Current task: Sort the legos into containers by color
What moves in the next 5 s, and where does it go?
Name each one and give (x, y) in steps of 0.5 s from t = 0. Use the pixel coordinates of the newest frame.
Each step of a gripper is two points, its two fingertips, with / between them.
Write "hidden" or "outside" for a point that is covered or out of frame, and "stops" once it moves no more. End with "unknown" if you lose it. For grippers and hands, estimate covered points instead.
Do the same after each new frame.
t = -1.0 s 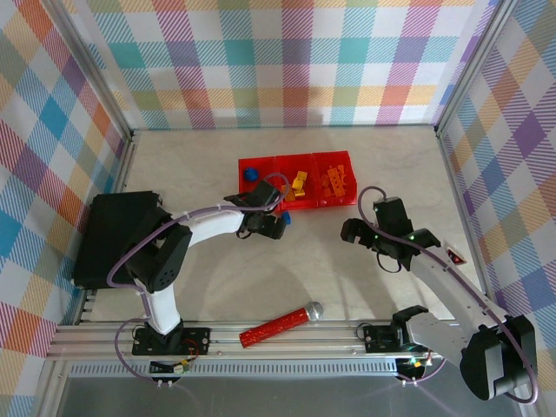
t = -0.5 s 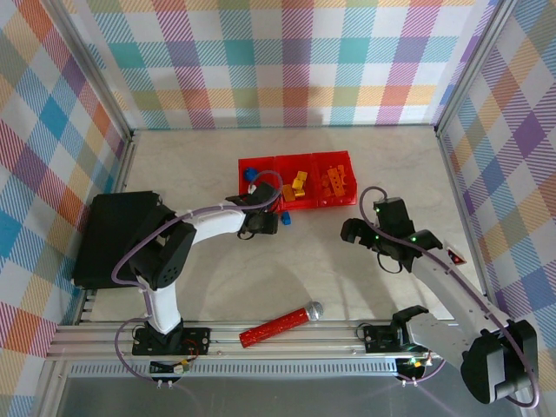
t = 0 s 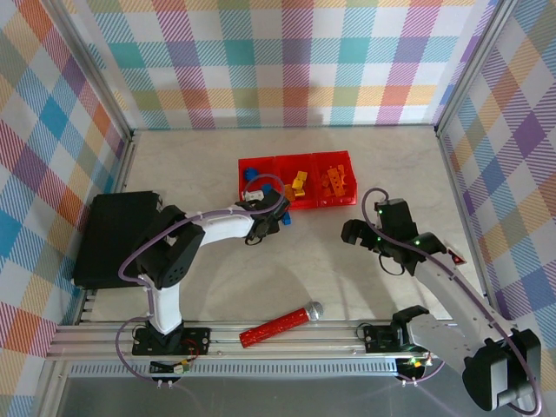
robot's left gripper: (250, 226)/(268, 222) (251, 224)/(261, 222) (255, 216)/(264, 214) (253, 164)/(263, 163) (250, 173)/(260, 172) (254, 170)/(266, 169) (241, 160)/(260, 156) (270, 235)/(300, 235) (274, 234)/(304, 231) (276, 225)/(298, 221) (274, 218)/(293, 214)
robot's right gripper: (348, 231)/(376, 239) (350, 232)/(379, 240) (353, 233)/(382, 241) (355, 234)/(384, 242) (358, 236)/(388, 244) (358, 237)/(389, 245) (361, 238)/(391, 246) stops

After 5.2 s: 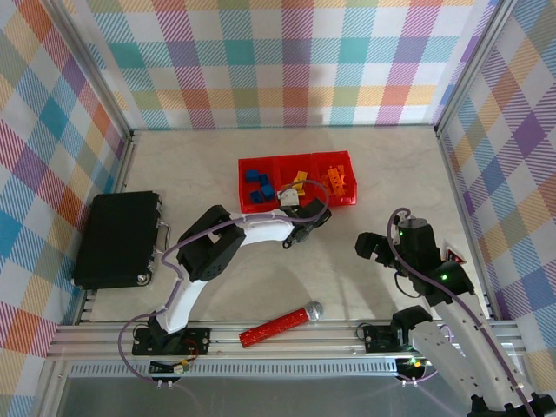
robot's left gripper: (275, 217)/(294, 214) (283, 214)/(294, 212) (278, 221)/(285, 221) (264, 171)/(272, 171) (248, 172)/(255, 171) (243, 179)/(257, 178) (232, 164)/(261, 162) (182, 165)/(220, 167) (161, 196)/(196, 191) (158, 213)/(191, 205) (172, 213)/(203, 210)
robot's right gripper: (362, 241)/(392, 249) (362, 241)/(392, 249) (362, 241)/(391, 249) (362, 242)/(391, 250) (361, 242)/(391, 250) (360, 243)/(390, 251) (360, 243)/(390, 251) (363, 204)/(397, 206) (389, 203)/(420, 210) (371, 201)/(401, 204) (370, 202)/(399, 204)

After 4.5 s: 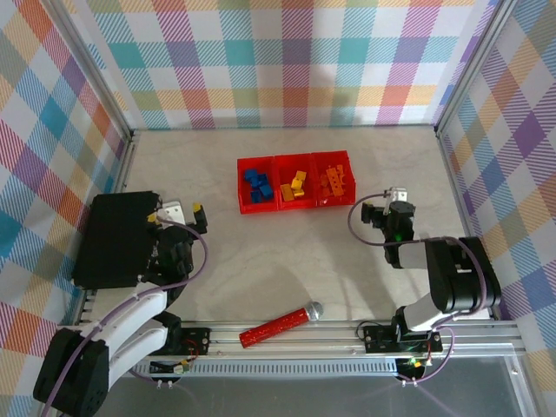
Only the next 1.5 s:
robot's left gripper: (158, 213)/(191, 205) (172, 212)/(203, 209) (173, 205)/(202, 202) (174, 206)/(203, 203)

